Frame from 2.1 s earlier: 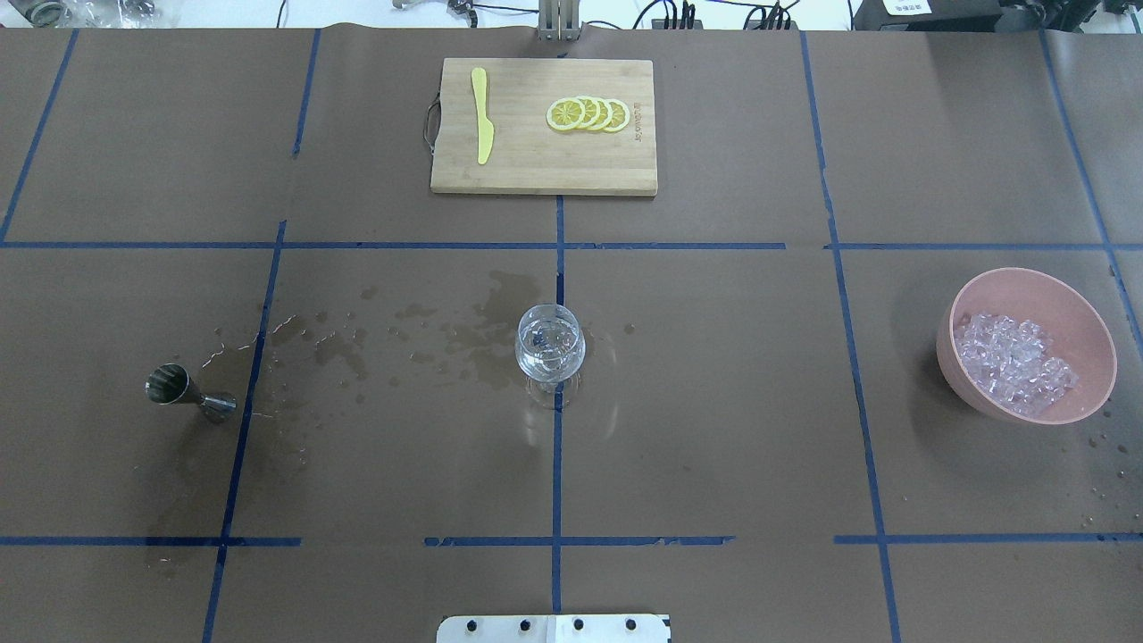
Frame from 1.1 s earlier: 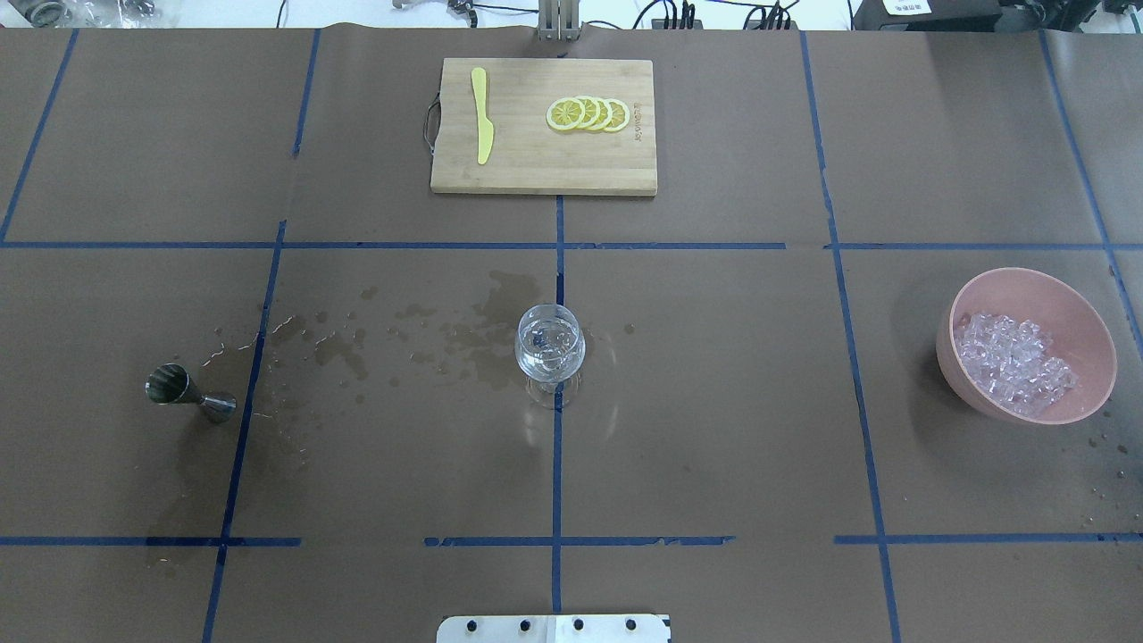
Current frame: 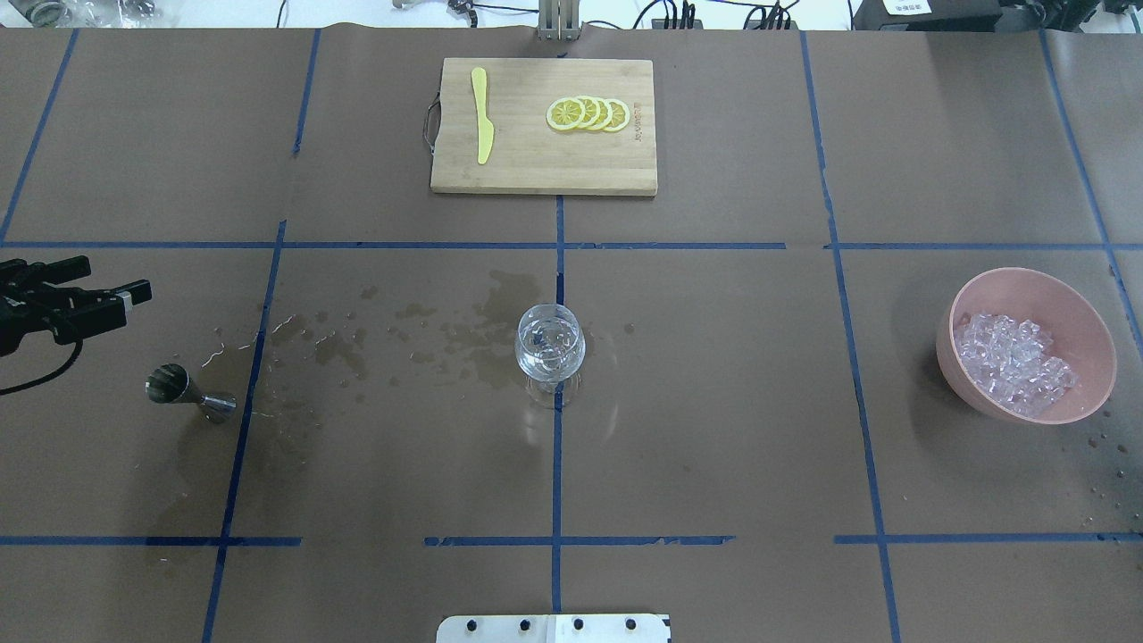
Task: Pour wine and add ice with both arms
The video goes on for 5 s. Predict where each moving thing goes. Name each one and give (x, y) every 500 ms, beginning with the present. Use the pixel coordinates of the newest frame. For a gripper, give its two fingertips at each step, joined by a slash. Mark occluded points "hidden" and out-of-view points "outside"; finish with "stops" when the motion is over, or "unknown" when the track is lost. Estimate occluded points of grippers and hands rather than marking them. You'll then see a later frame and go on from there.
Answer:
robot's left gripper: (93, 265)/(150, 288) (118, 331)/(184, 349) (117, 359)/(187, 378) (121, 379)/(191, 399) (130, 390)/(198, 410) (154, 399)/(219, 415) (164, 392)/(229, 405) (148, 383)/(214, 393) (165, 386)/(229, 395) (175, 383)/(228, 392) (188, 381)/(221, 387)

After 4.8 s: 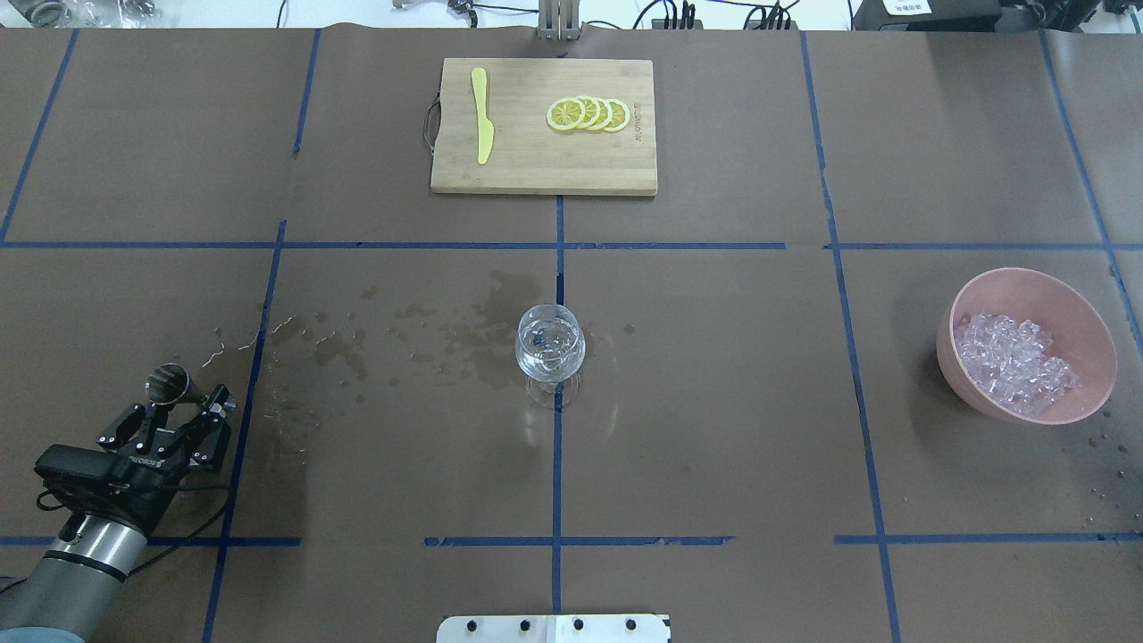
steel jigger: (186, 389) (187, 386) (192, 383) (230, 371) (274, 360) (329, 350) (406, 326) (438, 301) (462, 286) (483, 281) (491, 283)
robot's left gripper: (180, 382)/(226, 390) (197, 381)/(213, 384) (207, 367)/(223, 371) (243, 355)/(259, 359) (293, 349)/(309, 356) (367, 338)/(383, 345) (404, 307)/(420, 317) (436, 281)/(452, 291) (449, 264)/(465, 275) (465, 263)/(480, 275) (475, 263)/(488, 275)
robot's right gripper: outside outside outside (1085, 177)/outside (1026, 177)/(1093, 176) (998, 183)/(1066, 178) (1002, 203)/(1071, 197) (1010, 217)/(1079, 210) stops

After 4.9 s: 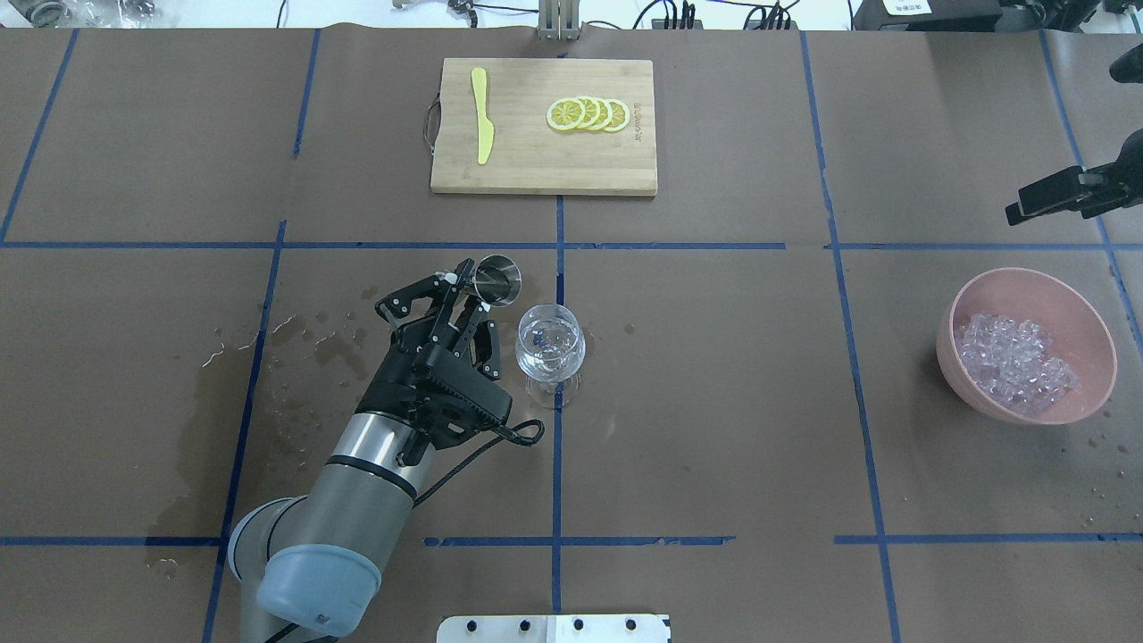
steel jigger: (489, 282) (501, 292) (499, 292) (496, 292) (493, 291) (492, 292) (485, 293) (453, 287) (341, 287) (228, 286) (154, 302)
robot's left gripper: (474, 262)/(487, 275) (487, 271)/(498, 284) (491, 268)/(499, 281) (492, 265)/(497, 279) (492, 265)/(495, 278) (492, 269)/(492, 283) (491, 266)/(492, 279) (467, 253)/(476, 267) (343, 272)/(360, 283) (240, 273)/(257, 279) (142, 300)/(158, 305)
robot's right gripper: (1011, 217)/(1080, 210) (1011, 217)/(1080, 210) (1011, 217)/(1080, 210) (1011, 216)/(1079, 209) (1011, 217)/(1079, 210) (1011, 217)/(1079, 210) (1010, 216)/(1079, 210) (1010, 218)/(1079, 212) (996, 230)/(1064, 227) (1005, 281)/(1069, 274) (1001, 309)/(1064, 303)

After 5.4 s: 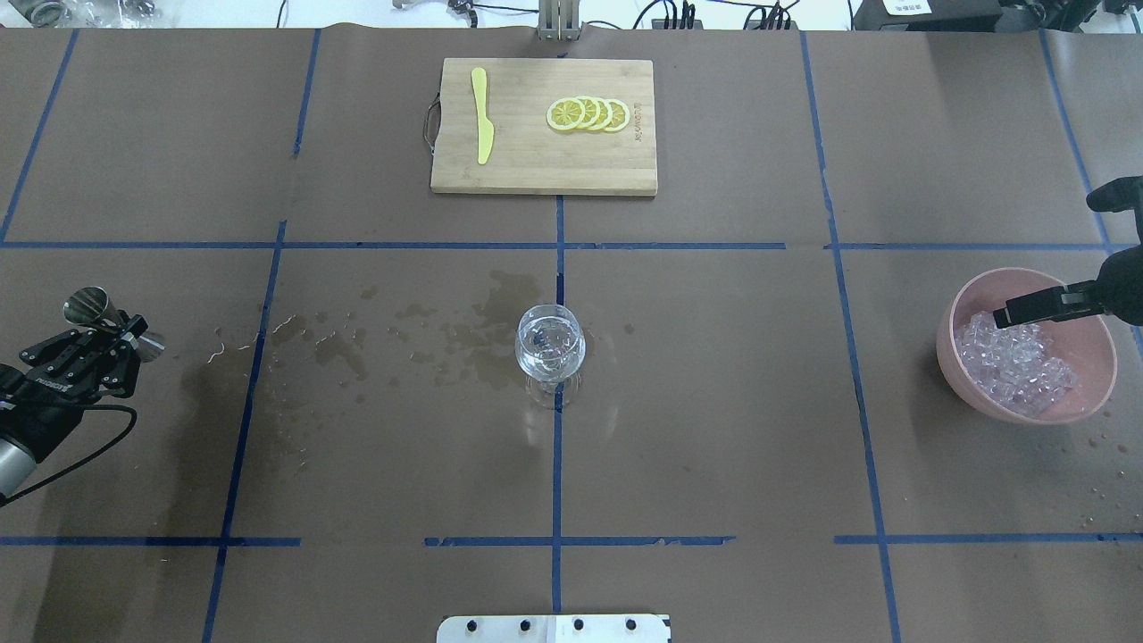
steel jigger: (109, 320) (136, 325) (148, 335) (154, 341) (157, 346) stops
robot's left gripper: (129, 315)/(143, 319) (157, 320)/(171, 324) (168, 333)/(181, 337) (172, 338)/(186, 342) (174, 341)/(189, 345) (169, 341)/(195, 349) (147, 345)/(204, 366) (132, 356)/(188, 380) (106, 389)/(159, 418) (99, 402)/(151, 433) (88, 406)/(140, 437)
robot's right gripper: (999, 318)/(1061, 311) (994, 322)/(1058, 313) (993, 323)/(1057, 314) (991, 323)/(1054, 315) (986, 326)/(1049, 319) (985, 327)/(1049, 320) (991, 341)/(1056, 334) (990, 357)/(1056, 349) (990, 360)/(1055, 351) (995, 362)/(1043, 355) (1006, 361)/(1029, 357)

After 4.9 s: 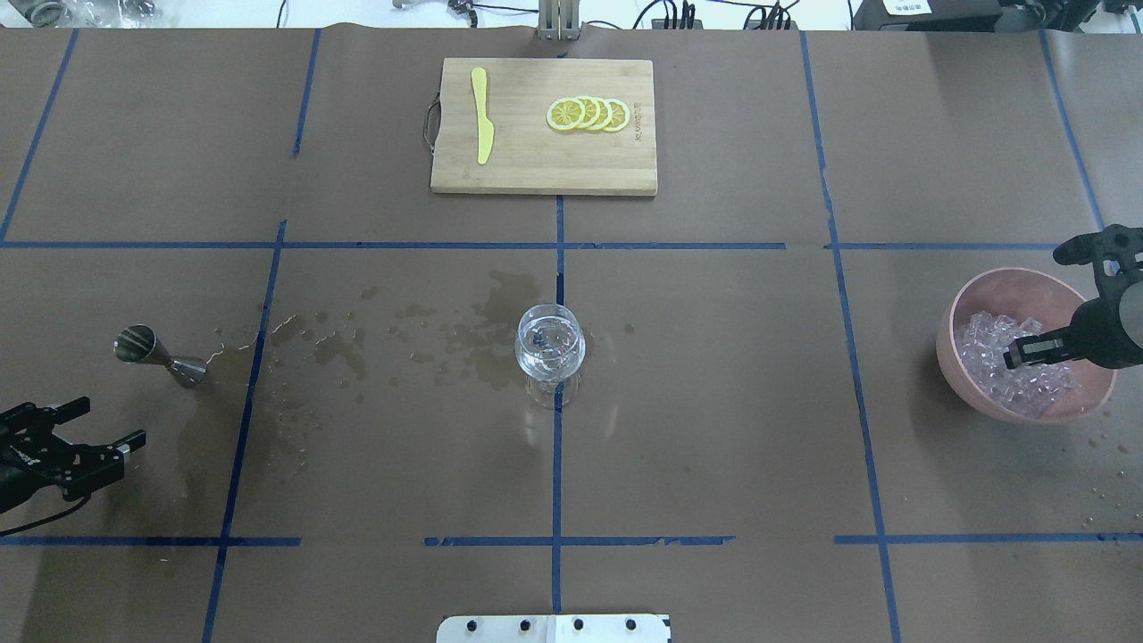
clear ice cube: (1014, 354) (1017, 350) (1022, 334) (990, 302) (896, 259) (791, 255) (680, 275) (569, 295) (525, 315) (547, 343) (548, 345)
robot's left gripper: (90, 405)/(142, 436) (38, 417)/(91, 451) outside/(33, 463) outside outside outside outside/(17, 261) outside/(27, 239) stops
robot's right gripper: (1004, 361)/(1031, 357) (1011, 357)/(1029, 354) (1021, 348)/(1041, 346) (994, 307)/(1013, 305) (884, 250)/(904, 251) (742, 262)/(764, 266) (630, 321)/(654, 324) (571, 321)/(596, 323) (546, 317)/(571, 320) (525, 313)/(567, 318) (525, 303)/(611, 313)

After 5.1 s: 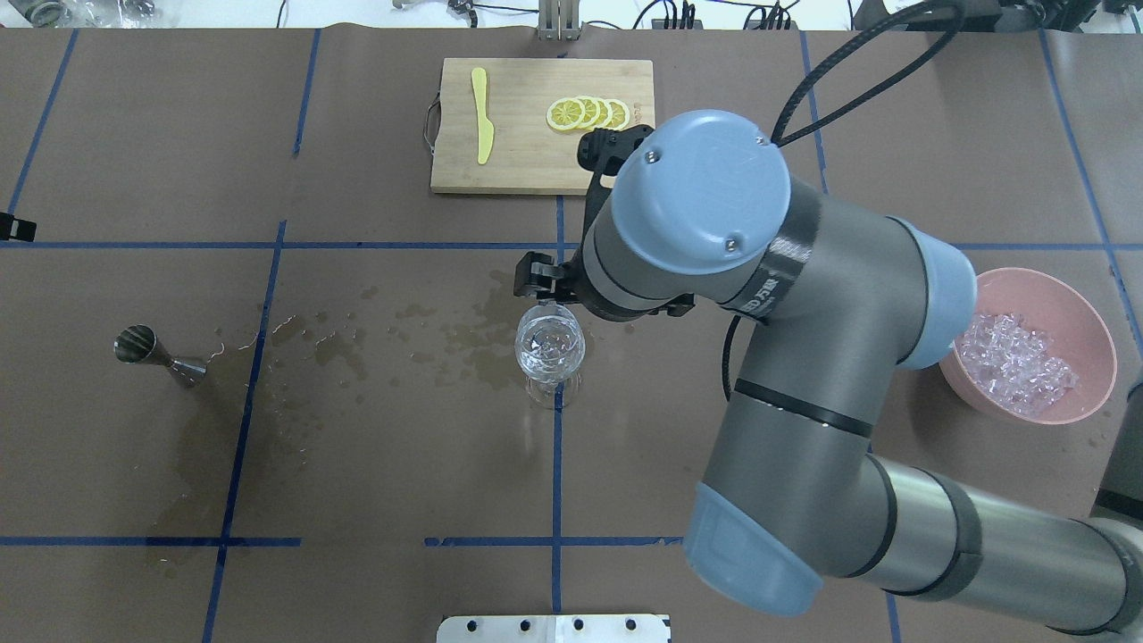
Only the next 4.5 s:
robot's left gripper: outside/(30, 232) outside/(10, 212) outside outside outside outside outside outside outside outside
robot's right gripper: (539, 298)/(625, 308) (688, 232)/(771, 236) (906, 166)/(988, 156) (1124, 160)/outside outside outside outside outside outside outside

